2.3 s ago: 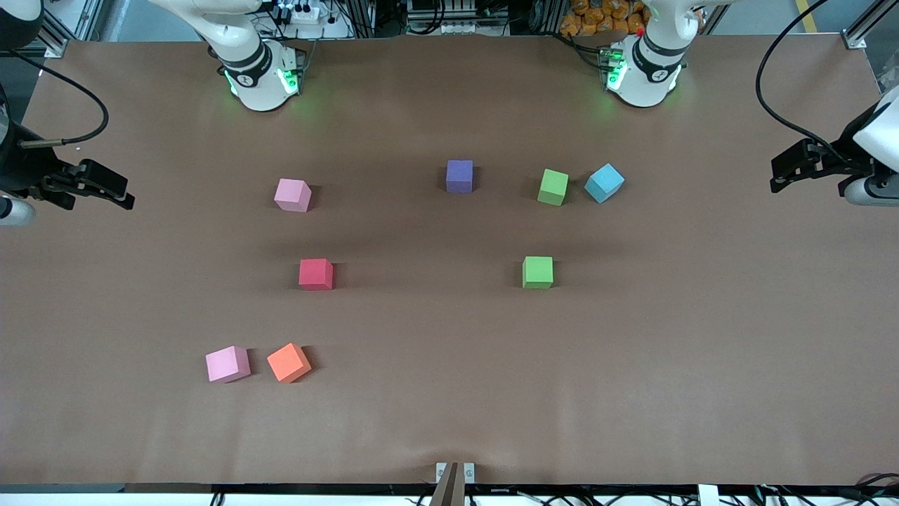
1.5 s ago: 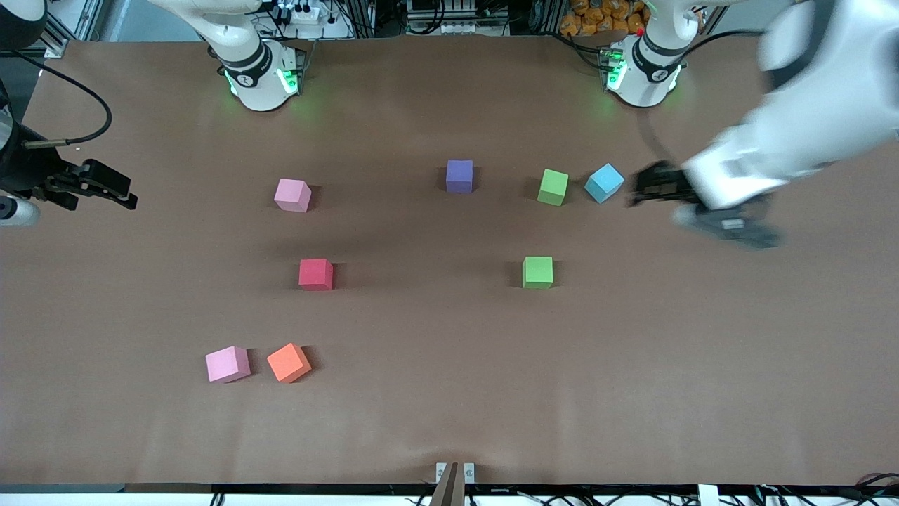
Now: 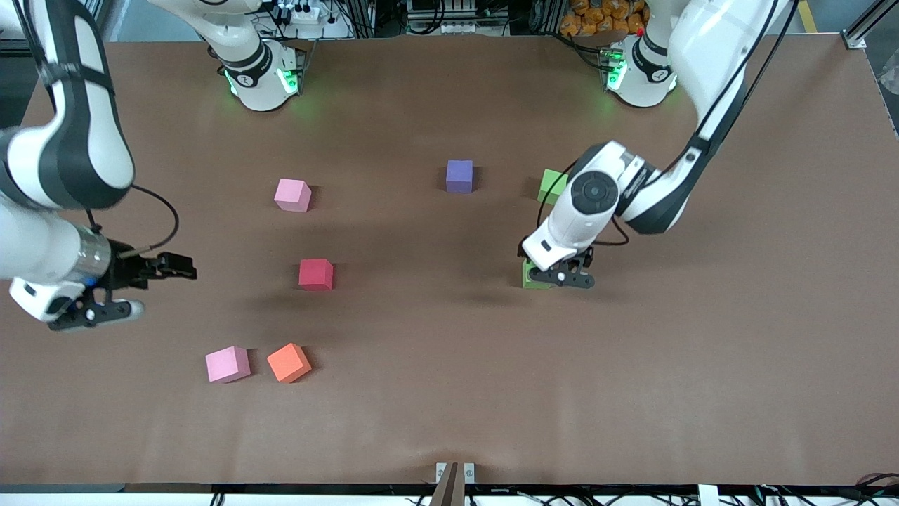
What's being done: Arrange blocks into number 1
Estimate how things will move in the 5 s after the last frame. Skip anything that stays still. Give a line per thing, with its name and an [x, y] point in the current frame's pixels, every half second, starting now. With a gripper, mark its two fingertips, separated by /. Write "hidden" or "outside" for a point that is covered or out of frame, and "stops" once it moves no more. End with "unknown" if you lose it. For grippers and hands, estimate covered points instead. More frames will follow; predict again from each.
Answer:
green block: [538, 271] [540, 275] [540, 278] [538, 279] [535, 281] [533, 283] [526, 274] [501, 242] [476, 210] [465, 196] [462, 194]
pink block: [228, 364] [228, 364] [228, 364] [227, 364] [223, 363] [214, 358] [208, 349] [216, 347] [225, 345] [236, 343] [264, 339]
robot's left gripper: [530, 261]/[568, 267] [526, 273]/[563, 278] [528, 279]/[565, 283] [523, 279]/[560, 282] [520, 281]/[557, 284] [518, 285]/[554, 288] [519, 285]/[547, 288] [486, 270]/[510, 272] [448, 214]/[472, 213] [451, 199]/[473, 198] [449, 199]/[472, 198]
robot's right gripper: [149, 284]/[194, 275] [183, 349]/[223, 333] [196, 373]/[233, 356] [207, 372]/[243, 355] [213, 369]/[238, 358] [199, 357]/[224, 346] [195, 349]/[222, 341] [215, 343]/[242, 338] [217, 342]/[245, 338] [220, 341]/[248, 338] [254, 335]/[282, 333]

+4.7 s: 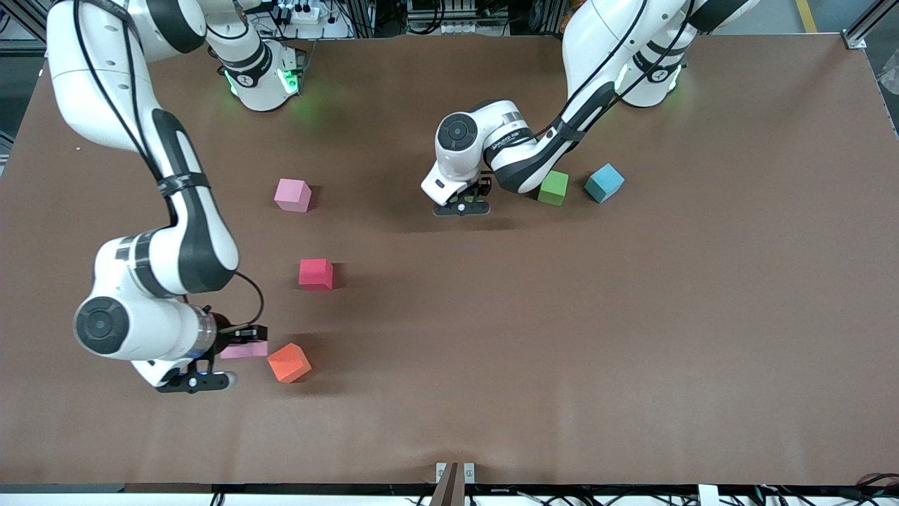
pink block: [244, 342] [282, 336] [331, 320] [380, 303] [406, 273] [430, 243] [449, 217] [452, 212] stops
robot's left gripper: [449, 198]/[472, 197] [448, 199]/[471, 198] [432, 199]/[468, 198] [514, 232]/[555, 229] [533, 211]/[570, 213] [528, 190]/[564, 195] [530, 188]/[565, 194] [533, 184]/[567, 190] [534, 182]/[568, 188] [536, 186]/[559, 190] [501, 218]/[526, 222]
robot's right gripper: [235, 338]/[263, 336] [267, 333]/[295, 331] [284, 332]/[312, 329] [364, 300]/[391, 297] [427, 255]/[452, 254] [437, 236]/[460, 237] [437, 218]/[460, 218] [442, 210]/[465, 210] [436, 208]/[470, 210] [388, 234]/[427, 238] [303, 280]/[342, 280]

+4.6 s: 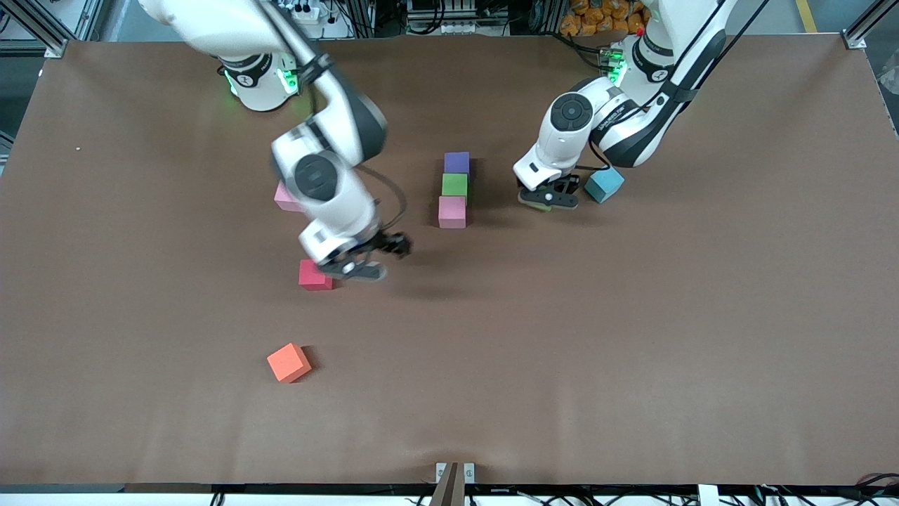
green block: [546, 194] hidden hidden hidden hidden hidden hidden hidden [457, 236] stops
red block: [316, 274] [317, 275] [317, 275] [317, 276] [317, 279] [319, 291] [323, 305] [336, 309] [355, 306] [383, 296] [436, 276]
robot's left gripper: [529, 194]/[552, 197] [494, 228]/[519, 232] [471, 245]/[496, 245] [456, 243]/[479, 243] [446, 235]/[469, 235] [446, 236]/[469, 236] [439, 240]/[462, 240] [441, 239]/[464, 239] [436, 231]/[471, 229] [452, 253]/[492, 248] [566, 253]/[607, 247]
robot's right gripper: [359, 251]/[398, 255] [292, 282]/[331, 280] [292, 285]/[329, 279] [295, 281]/[331, 275] [304, 279]/[328, 275] [306, 293]/[330, 289] [313, 305]/[338, 302] [333, 310]/[358, 308] [331, 310]/[356, 309] [367, 296]/[391, 296] [430, 276]/[453, 276]

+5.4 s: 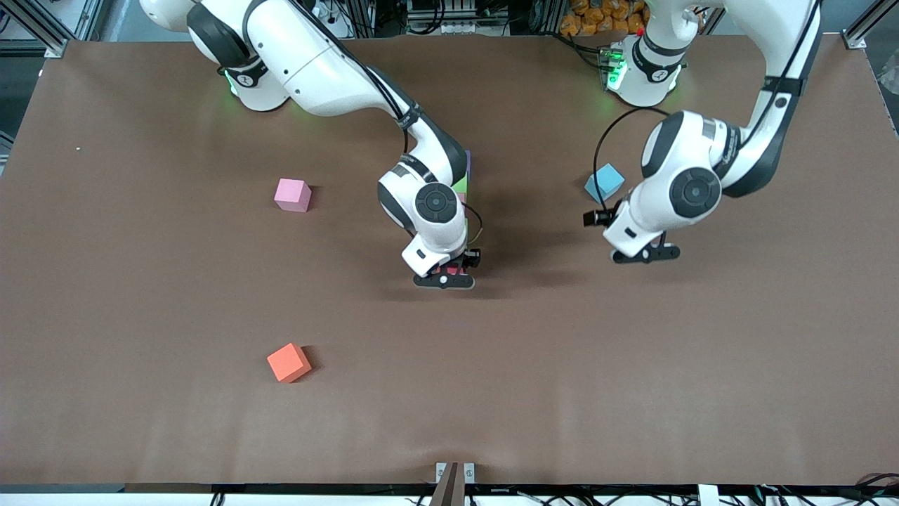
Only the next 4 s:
robot's left gripper: [593, 223]/[632, 219] [601, 197]/[638, 192] [605, 199]/[642, 194] [658, 200]/[706, 195] [753, 148]/[814, 147] [735, 101]/[803, 105] [752, 105]/[819, 106] [764, 106]/[831, 107] [770, 118]/[839, 117]
robot's right gripper: [440, 267]/[463, 267] [445, 257]/[468, 258] [431, 256]/[467, 258] [383, 276]/[425, 281] [237, 296]/[284, 291] [138, 267]/[193, 261] [55, 201]/[119, 197] [40, 190]/[106, 185] [43, 190]/[108, 185]

